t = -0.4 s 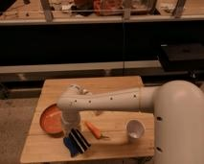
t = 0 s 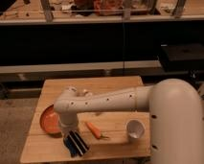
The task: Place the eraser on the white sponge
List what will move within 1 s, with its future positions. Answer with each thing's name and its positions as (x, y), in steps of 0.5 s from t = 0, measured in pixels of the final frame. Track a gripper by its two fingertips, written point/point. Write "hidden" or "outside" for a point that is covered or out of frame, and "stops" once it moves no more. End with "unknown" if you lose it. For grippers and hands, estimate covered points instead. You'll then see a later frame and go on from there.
black eraser with white stripes: (78, 143) (75, 147) (74, 146)
robot's right gripper: (70, 135)/(64, 139) (74, 135)/(55, 144) (76, 134)/(52, 145)

